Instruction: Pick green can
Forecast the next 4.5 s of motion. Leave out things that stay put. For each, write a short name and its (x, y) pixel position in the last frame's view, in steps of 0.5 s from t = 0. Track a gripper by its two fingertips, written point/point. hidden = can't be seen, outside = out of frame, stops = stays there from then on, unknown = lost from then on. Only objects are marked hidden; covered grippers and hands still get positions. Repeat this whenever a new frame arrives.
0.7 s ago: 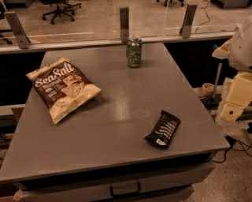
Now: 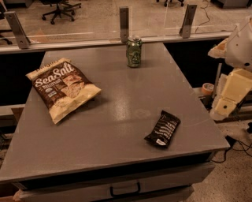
robot gripper: (216, 117)/(209, 54) (188, 96)/(188, 46) (171, 85)/(176, 42) (163, 80)/(171, 40) (155, 76)/(169, 41) (146, 70)/(165, 41) (137, 62)/(158, 38) (128, 59)/(147, 39) (126, 55)/(137, 42) (127, 53)/(132, 45)

